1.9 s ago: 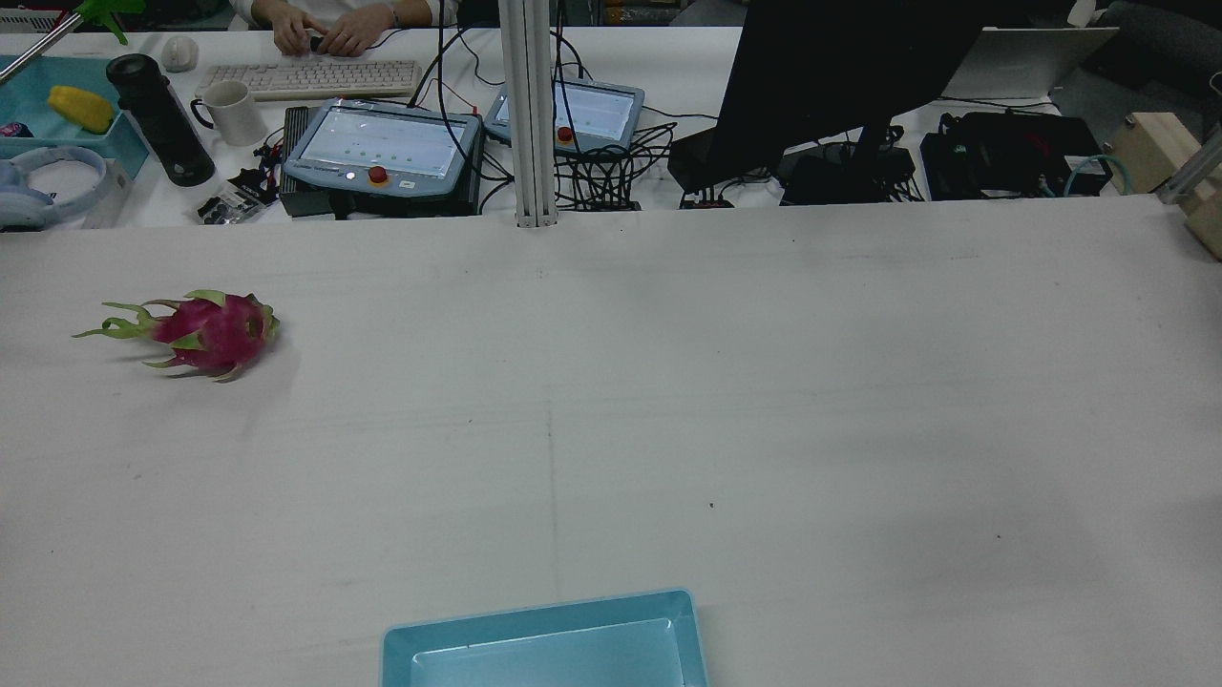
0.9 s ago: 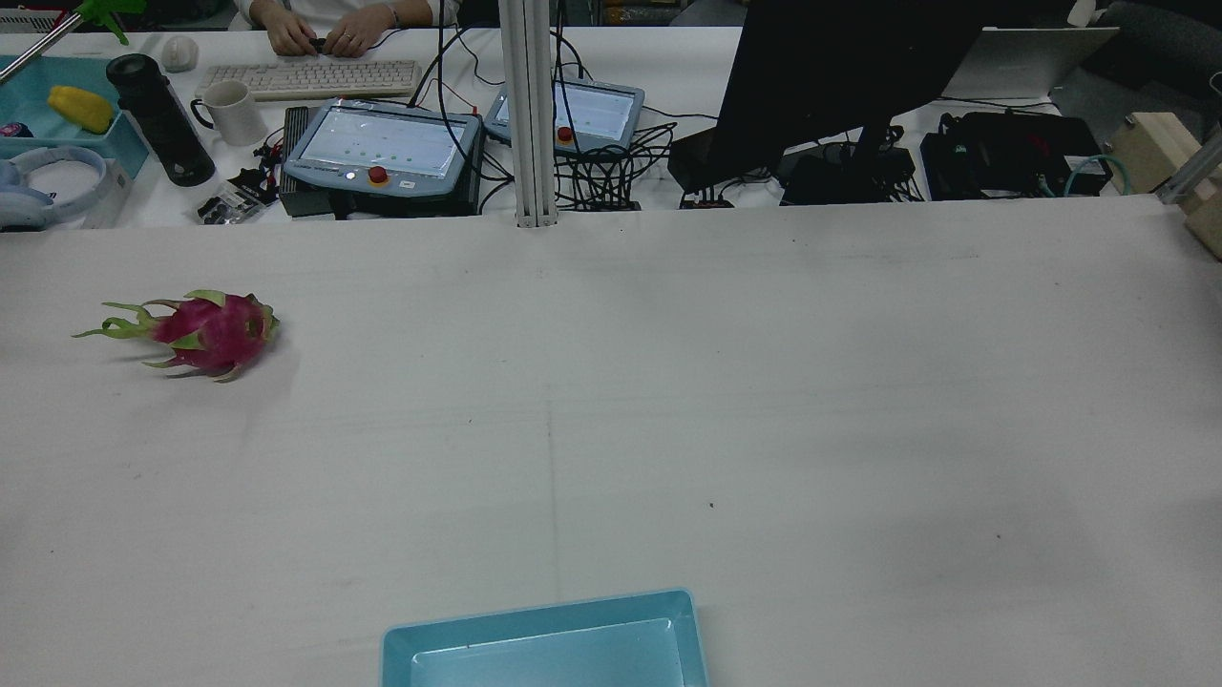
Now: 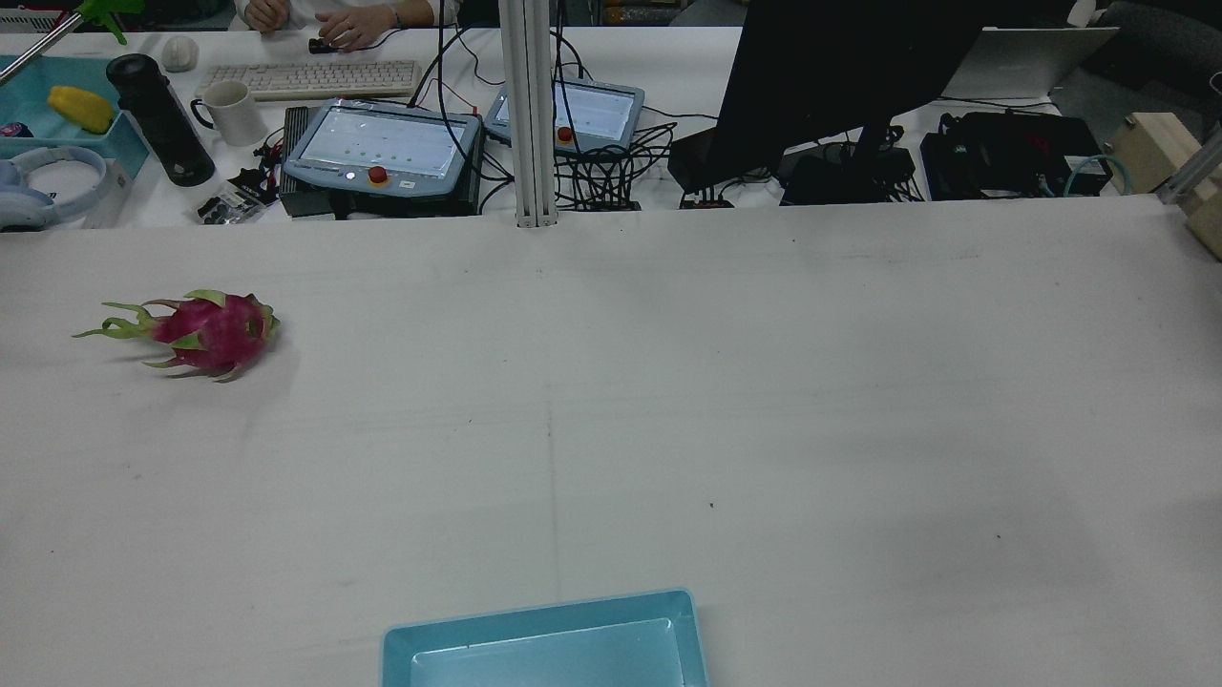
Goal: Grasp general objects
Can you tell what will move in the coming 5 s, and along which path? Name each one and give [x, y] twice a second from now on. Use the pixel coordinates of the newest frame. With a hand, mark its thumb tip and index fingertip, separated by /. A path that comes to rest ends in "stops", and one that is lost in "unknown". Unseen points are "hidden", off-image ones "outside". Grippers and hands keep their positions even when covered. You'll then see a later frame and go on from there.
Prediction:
five-fingered robot hand: outside outside outside [132, 370]/[199, 208] [160, 380]/[222, 230] [164, 387]/[223, 248] [171, 390]/[226, 257] [189, 398]/[244, 267] [197, 401]/[251, 272] [204, 395]/[249, 278] [213, 386]/[247, 285]
human hand on the left: [284, 17]/[273, 27] [232, 38]/[219, 46] [198, 52]/[183, 59] stops

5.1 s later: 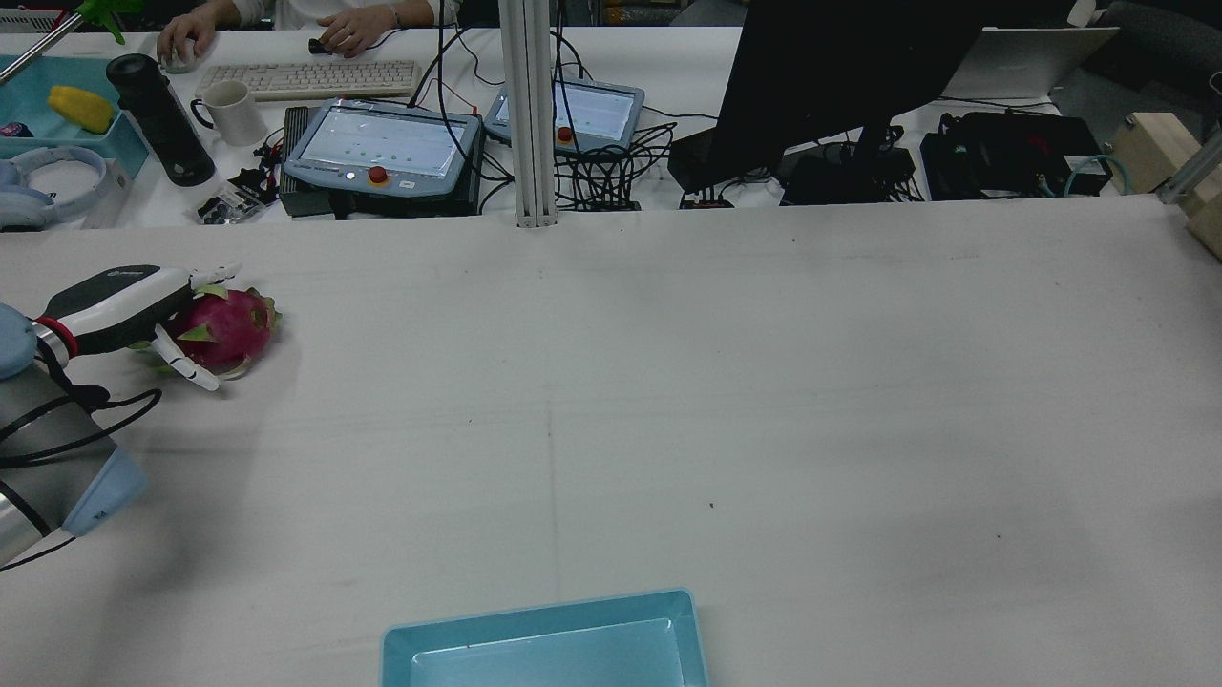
pink dragon fruit: [212, 328] [206, 327] [198, 315] [185, 284] [150, 290] [93, 339] [73, 389] [80, 441] [86, 493] [172, 589] [267, 656]
five-fingered robot hand: [214, 385]/[246, 286] [225, 360]/[235, 291] [225, 330]/[225, 282] [204, 293]/[218, 249] [154, 300]/[187, 250] [72, 358]/[129, 292] [36, 418]/[118, 342] [33, 480]/[139, 398] [29, 543]/[161, 454] [112, 642]/[257, 568] [211, 685]/[352, 649]

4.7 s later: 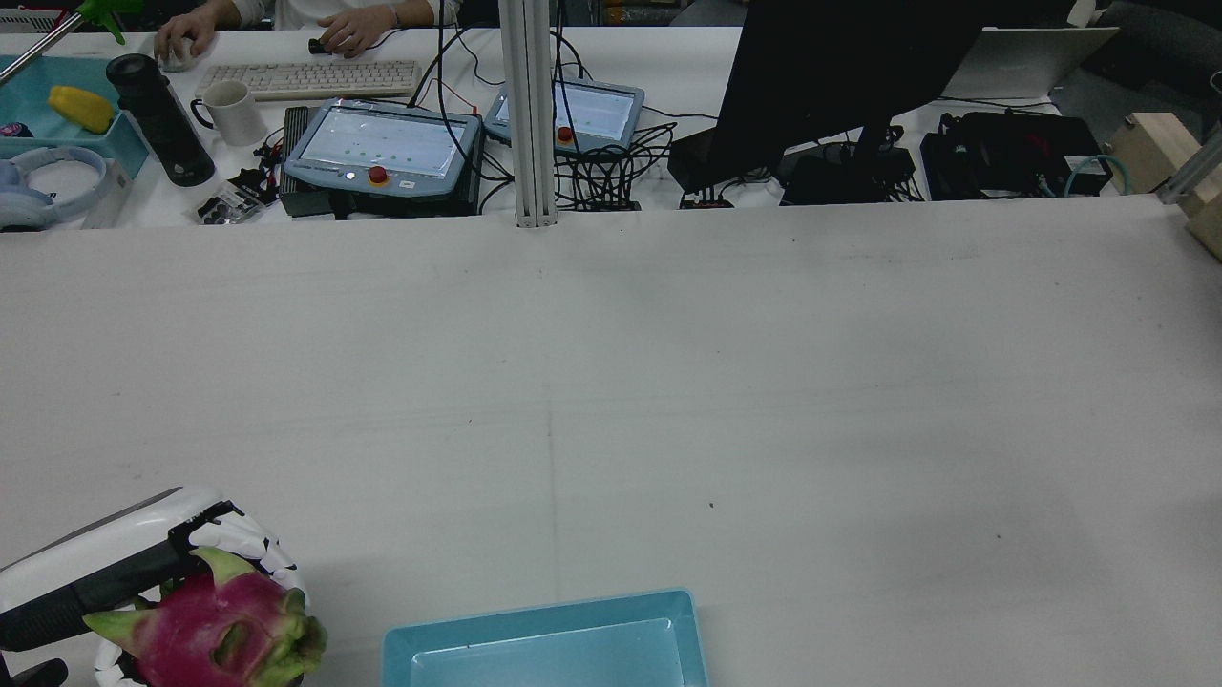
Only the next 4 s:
pink dragon fruit: [218, 634] [302, 671] [416, 685] [494, 685] [550, 685] [565, 685] hidden hidden hidden
five-fingered robot hand: [157, 685]/[305, 622] [249, 685]/[385, 668] [369, 685]/[493, 681] [452, 685]/[563, 679] [508, 685]/[615, 679] [516, 685]/[631, 685] [515, 685]/[645, 685] [507, 685]/[634, 679] [485, 685]/[601, 647]
human hand on the left: [195, 52]/[180, 57] [195, 52]/[180, 57] [196, 52]/[181, 57] [195, 52]/[178, 57] [195, 52]/[178, 57] [193, 52]/[176, 57] [193, 52]/[176, 57] [200, 46]/[183, 52] [223, 23]/[208, 31]

